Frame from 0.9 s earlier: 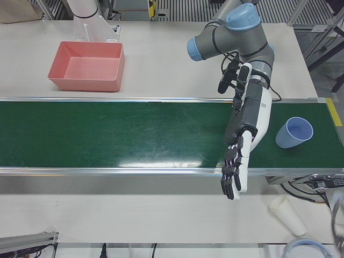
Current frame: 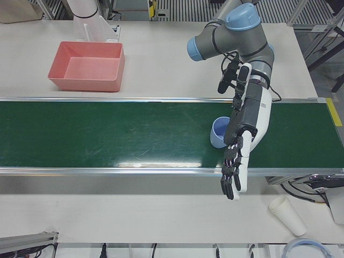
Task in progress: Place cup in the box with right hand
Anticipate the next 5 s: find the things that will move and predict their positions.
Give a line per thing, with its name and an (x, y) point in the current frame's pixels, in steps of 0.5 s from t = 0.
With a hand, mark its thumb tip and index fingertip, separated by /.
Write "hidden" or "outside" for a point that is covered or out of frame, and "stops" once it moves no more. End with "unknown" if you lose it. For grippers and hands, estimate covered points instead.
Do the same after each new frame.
blue plastic cup: (222, 132) (183, 132) (144, 132) (103, 131) (62, 131) hidden hidden hidden hidden hidden hidden

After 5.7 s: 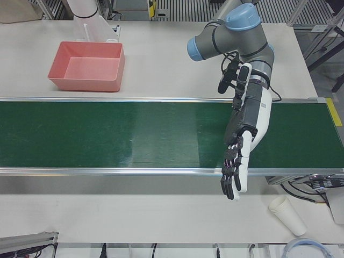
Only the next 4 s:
blue plastic cup: hidden hidden hidden hidden (40, 19) (68, 59) (78, 61) (77, 60) (75, 61)
left robot hand: outside outside outside outside (51, 13)/(55, 25) (39, 2)/(55, 25) (26, 1)/(39, 26) outside outside

